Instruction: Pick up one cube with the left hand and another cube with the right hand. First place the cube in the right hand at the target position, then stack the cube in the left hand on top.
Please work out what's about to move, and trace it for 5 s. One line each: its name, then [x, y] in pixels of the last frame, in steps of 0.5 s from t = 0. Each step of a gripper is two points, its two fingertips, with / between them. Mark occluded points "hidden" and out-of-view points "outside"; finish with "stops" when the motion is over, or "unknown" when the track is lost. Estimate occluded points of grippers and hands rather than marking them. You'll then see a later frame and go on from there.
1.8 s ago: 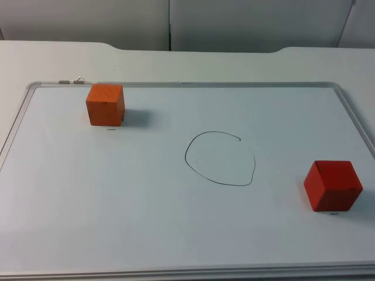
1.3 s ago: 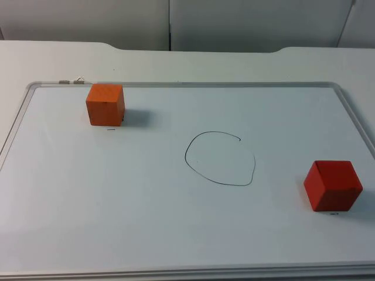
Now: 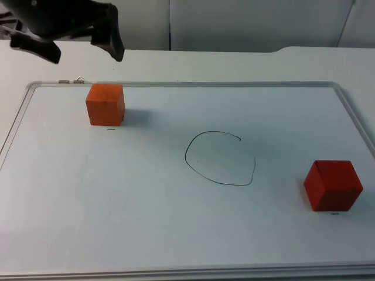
orange cube: [105, 105] [105, 105] [104, 90] [103, 71] [102, 52] hidden hidden hidden hidden hidden hidden
robot's left gripper: [67, 57]/[116, 55] [88, 91]/[134, 93] [89, 106]/[133, 108] [91, 109]/[131, 111] [100, 78]/[126, 79] outside outside stops

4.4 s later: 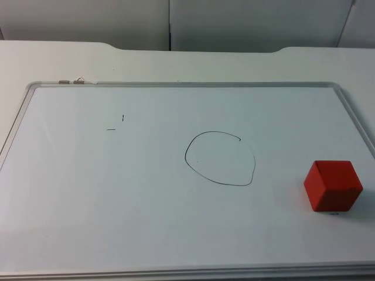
red cube: [333, 186] [333, 186] [333, 185] [332, 180] [331, 176] [330, 173] hidden hidden [329, 90] [303, 96] [260, 105]
robot's right gripper: outside outside [333, 160]/outside [301, 189]/[358, 189] [306, 182]/[338, 182] [326, 118]/[361, 117] outside outside [368, 39]/outside [276, 76]/[313, 64] [234, 101]/[267, 93]

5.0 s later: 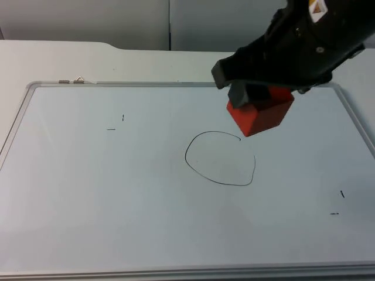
orange cube: hidden hidden hidden hidden hidden hidden hidden hidden hidden [97, 14] [211, 71]
red cube: [260, 105] [241, 138] [227, 154] [225, 152] stops
robot's left gripper: outside outside outside outside outside outside outside outside outside outside [223, 83]/[249, 99]
robot's right gripper: [234, 101]/[267, 93] [220, 133]/[249, 125] [207, 154]/[233, 146] [203, 154]/[229, 145] [194, 135]/[235, 122] outside outside stops

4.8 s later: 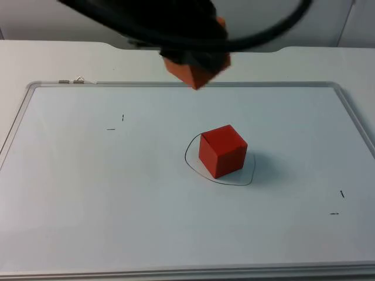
orange cube: [196, 53] [234, 100] [229, 113] [226, 122] [226, 124] [226, 128] stops
robot's left gripper: [197, 55]/[225, 70] [232, 99]/[255, 115] [225, 114]/[246, 132] [224, 119]/[244, 138] [222, 128]/[242, 146] [222, 127]/[242, 146] [226, 31]/[272, 66] outside outside stops

